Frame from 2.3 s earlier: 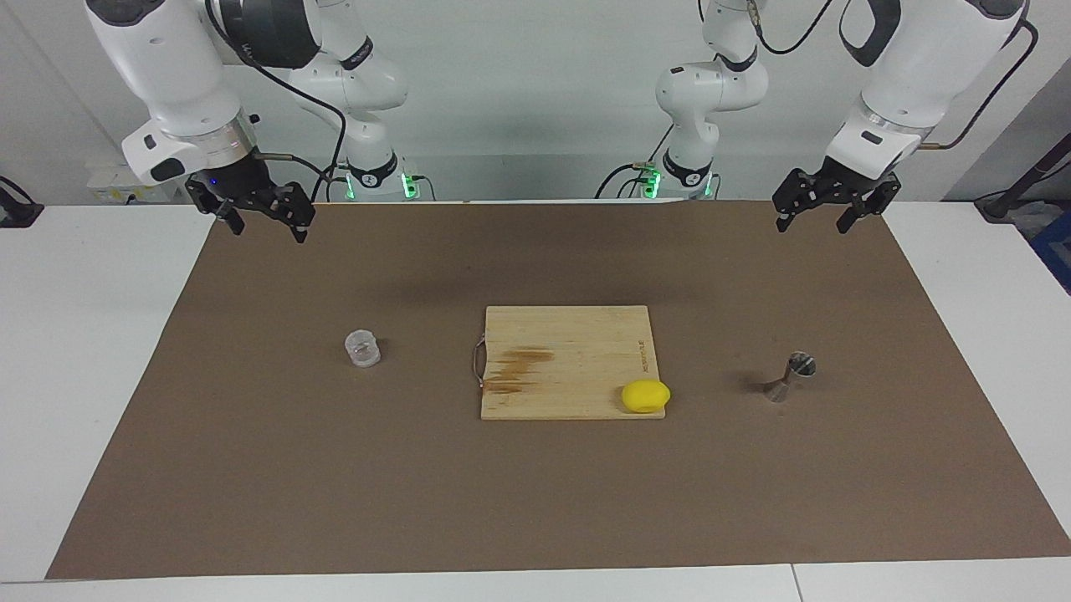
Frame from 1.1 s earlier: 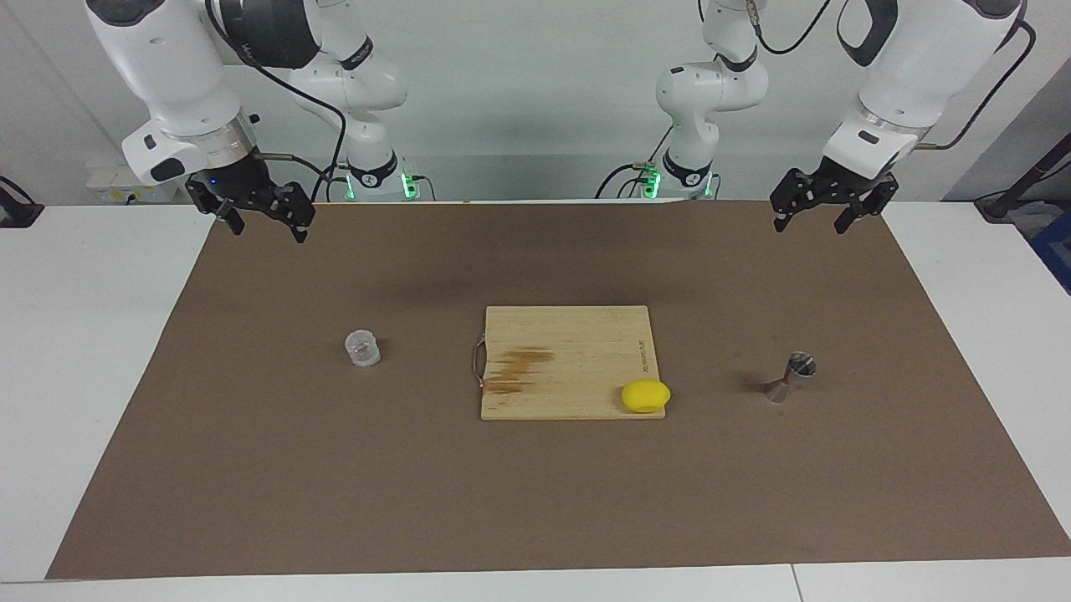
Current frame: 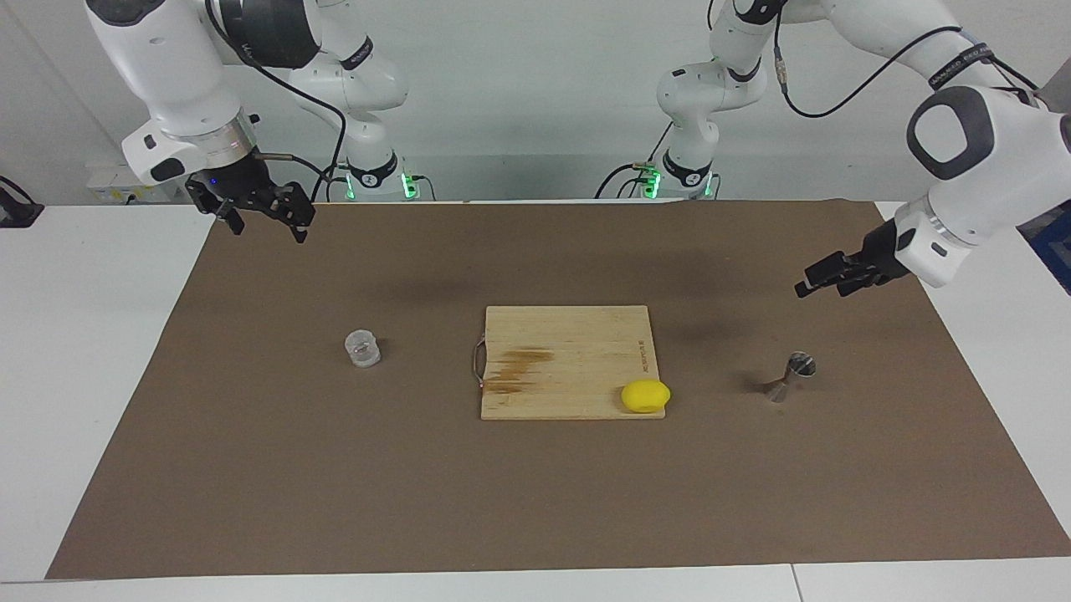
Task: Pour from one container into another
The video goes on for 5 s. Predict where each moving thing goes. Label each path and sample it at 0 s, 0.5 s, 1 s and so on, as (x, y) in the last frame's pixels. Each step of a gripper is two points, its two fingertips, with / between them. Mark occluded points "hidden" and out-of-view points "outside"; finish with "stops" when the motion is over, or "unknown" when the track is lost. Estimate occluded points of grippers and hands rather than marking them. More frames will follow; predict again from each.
metal jigger: (792, 376) (792, 376) (792, 376) (792, 376) (792, 376) (792, 376) (792, 376) (792, 376) (789, 375) (750, 363) (668, 344)
robot's left gripper: (800, 291)/(839, 291) (842, 329)/(844, 307) (839, 356)/(817, 315) (831, 368)/(802, 326) (840, 378)/(806, 337) (827, 386)/(794, 344) (818, 389)/(786, 348) (810, 386)/(785, 354) (802, 380)/(786, 358) (771, 363)/(756, 339) (682, 346)/(673, 320)

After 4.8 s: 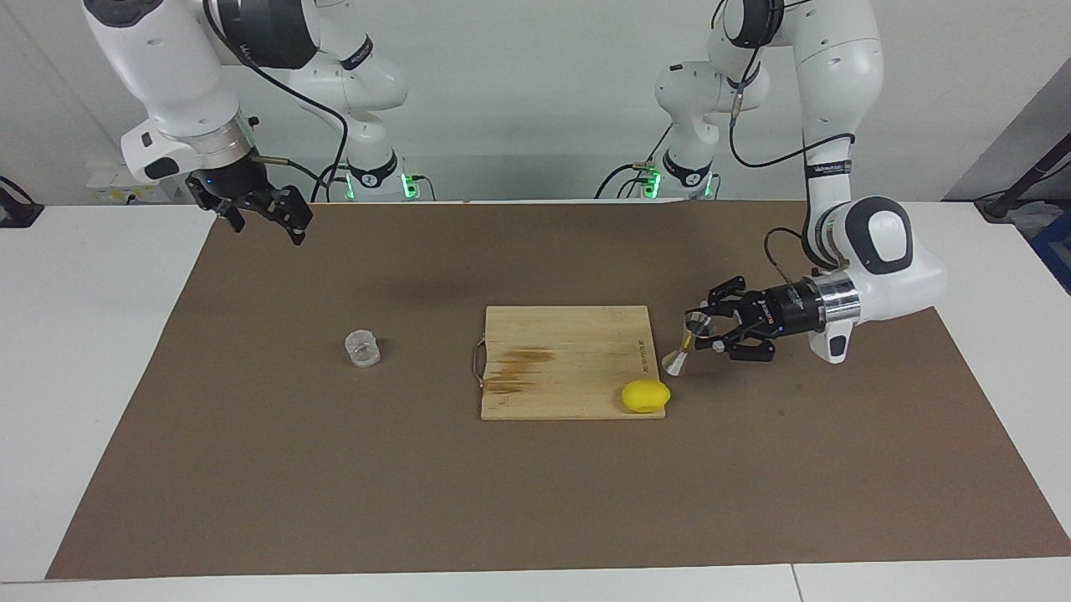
metal jigger: (686, 343) (625, 347) (538, 354) (529, 356) stops
robot's left gripper: (706, 345)/(696, 320) (610, 351)/(602, 325) (539, 357)/(531, 332) (529, 361)/(519, 337) (522, 360)/(512, 337) (522, 361)/(511, 339) (533, 369)/(513, 326) (553, 348)/(532, 305) (616, 333)/(606, 295) (700, 329)/(698, 298) (774, 326)/(784, 297)
robot's right gripper: (242, 227)/(298, 239) (242, 227)/(298, 239) (243, 227)/(298, 240) (258, 223)/(296, 248) (281, 250)/(295, 287) (286, 298)/(285, 340) (314, 319)/(308, 361) (338, 334)/(333, 374) (349, 336)/(346, 374) (359, 328)/(359, 366) (361, 329)/(361, 365)

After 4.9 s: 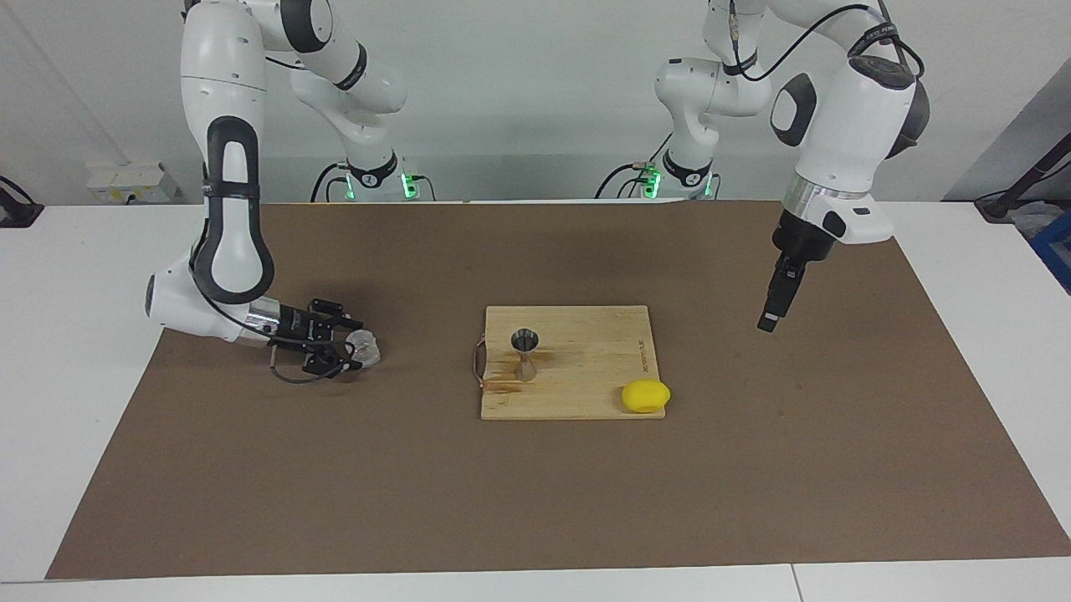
small clear cup: (361, 348) (361, 348) (360, 346) (378, 349) (427, 357) (461, 359) (491, 355) (493, 351) (491, 347) stops
robot's left gripper: (759, 328)/(764, 299) (775, 305)/(809, 285) (777, 256)/(830, 252) (795, 220)/(850, 220) (800, 210)/(854, 210) stops
robot's right gripper: (360, 328)/(360, 365) (363, 331)/(362, 364) (364, 340)/(362, 361) (391, 344)/(385, 367) (433, 351)/(426, 375) (468, 354)/(460, 377) (486, 353)/(481, 376) (486, 349)/(486, 370) (487, 345)/(490, 366) (490, 337)/(495, 357) (488, 336)/(496, 356)

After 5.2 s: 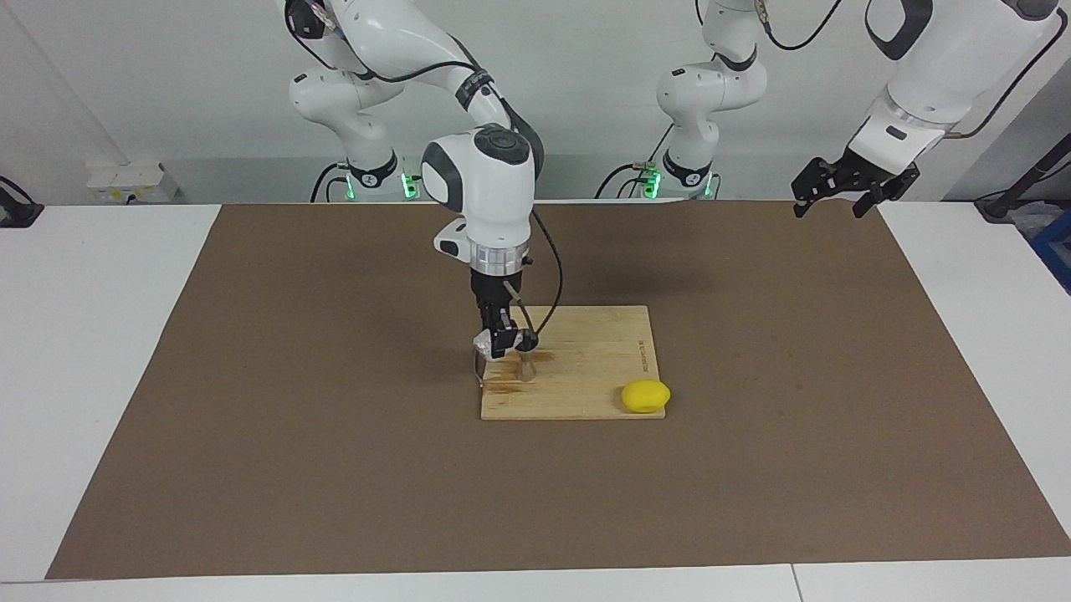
small clear cup: (495, 341) (495, 340) (495, 339) (497, 337) (498, 335) (496, 338) (492, 340) (473, 346) (420, 355) (368, 353) (342, 354)
robot's right gripper: (489, 336)/(497, 355) (491, 335)/(500, 354) (487, 338)/(497, 356) (492, 335)/(503, 353) (492, 334)/(502, 352) (494, 331)/(502, 351) (488, 334)/(492, 355) (475, 339)/(473, 363) (416, 351)/(410, 375) (368, 345)/(363, 368) (342, 351)/(337, 373)

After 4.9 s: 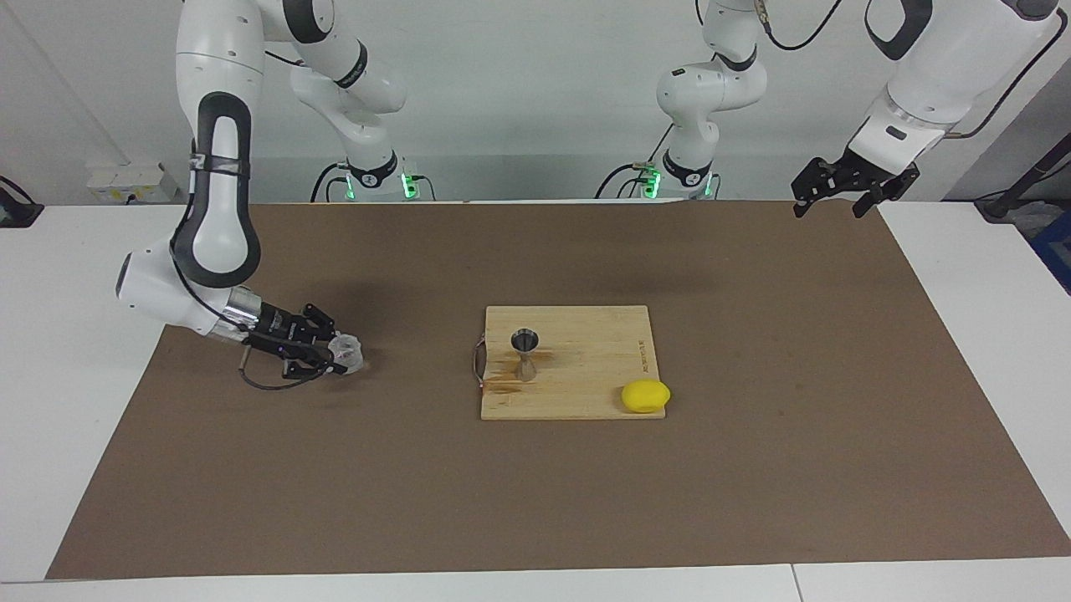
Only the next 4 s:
robot's right gripper: (347, 349)/(343, 371) (338, 351)/(333, 373) (320, 339)/(311, 378) (265, 315)/(272, 347) (277, 314)/(315, 331) (288, 283)/(336, 293) (250, 250)/(304, 260) (244, 235)/(300, 247) (254, 236)/(312, 244)

